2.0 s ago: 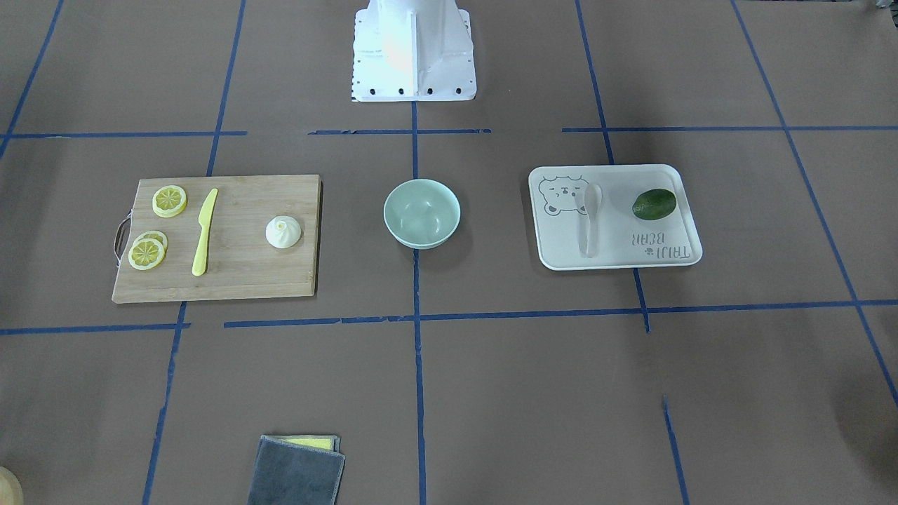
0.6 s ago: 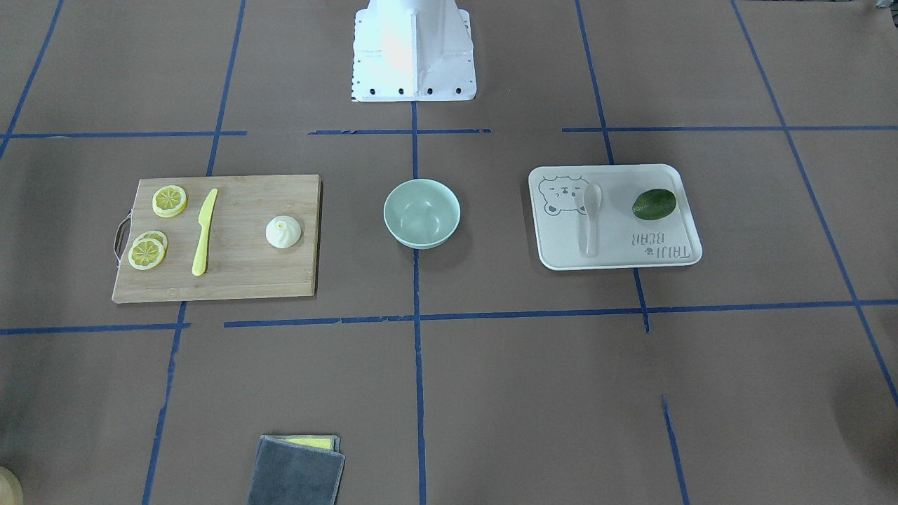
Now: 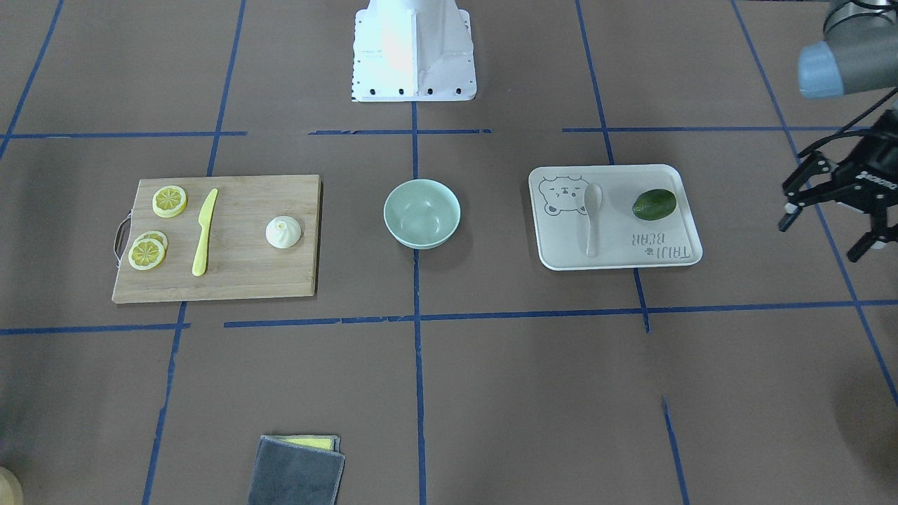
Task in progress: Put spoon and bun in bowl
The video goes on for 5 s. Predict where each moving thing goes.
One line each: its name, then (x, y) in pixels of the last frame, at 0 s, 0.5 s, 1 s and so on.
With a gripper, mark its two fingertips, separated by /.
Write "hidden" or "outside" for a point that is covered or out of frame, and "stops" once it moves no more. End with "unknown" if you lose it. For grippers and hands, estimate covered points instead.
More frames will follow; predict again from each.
white spoon: (592, 219) (592, 219) (592, 219) (592, 219) (592, 219) (592, 219) (592, 219) (557, 216) (517, 214) (477, 211) (441, 217)
robot's left gripper: (851, 257)/(786, 229) (688, 248)/(635, 233) (619, 230)/(573, 222) (620, 237)/(577, 230) (610, 237)/(582, 233) (603, 237)/(587, 234) (602, 237)/(587, 234) (594, 232)/(585, 231) (548, 227)/(539, 226) (468, 225)/(460, 226) (443, 221)/(435, 223)

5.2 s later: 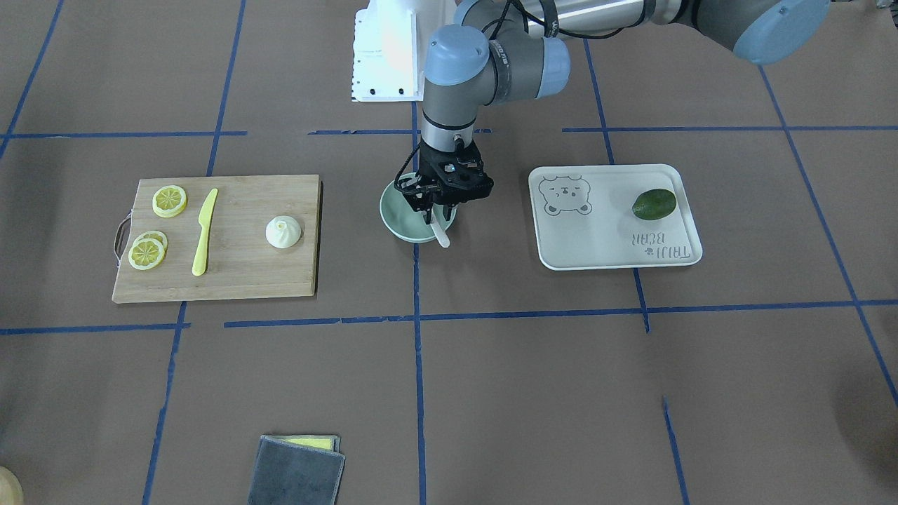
white bun: (283, 231) (283, 231) (283, 231) (283, 231) (283, 231) (283, 231) (283, 231) (283, 231) (283, 231) (315, 226) (349, 219)
robot's left gripper: (445, 220)/(433, 222) (484, 211)/(435, 209) (618, 254)/(562, 235) (868, 278)/(797, 256) outside outside stops
robot's right gripper: outside outside outside (50, 258)/outside (175, 251)/(110, 276) (264, 223)/(205, 239) (287, 220)/(239, 231) (294, 221)/(252, 230) (301, 217)/(262, 226) (288, 222)/(279, 224) (316, 220)/(311, 221)

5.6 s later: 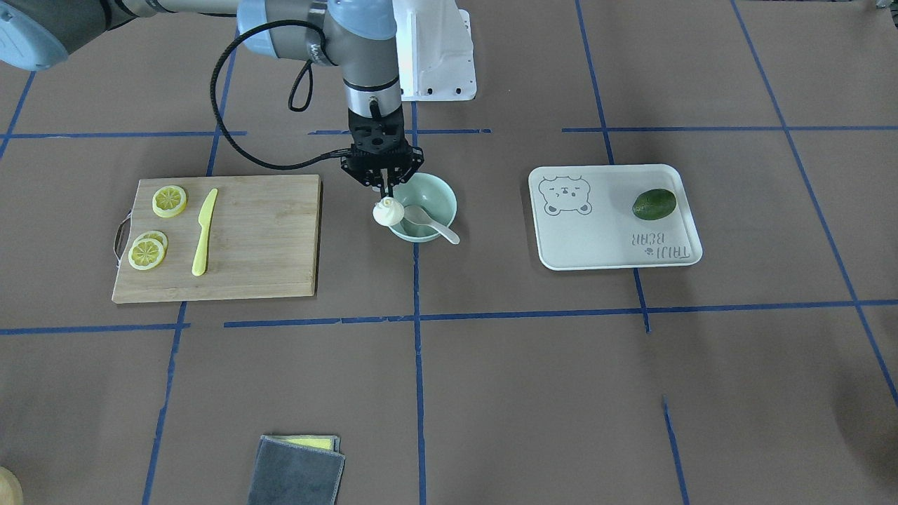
white bun: (389, 212) (395, 213) (402, 214) stops
robot's right gripper: (388, 201)/(384, 201) (413, 202)/(403, 203) (430, 198)/(385, 201) (338, 248)/(279, 262) (72, 281)/outside outside outside outside outside stops

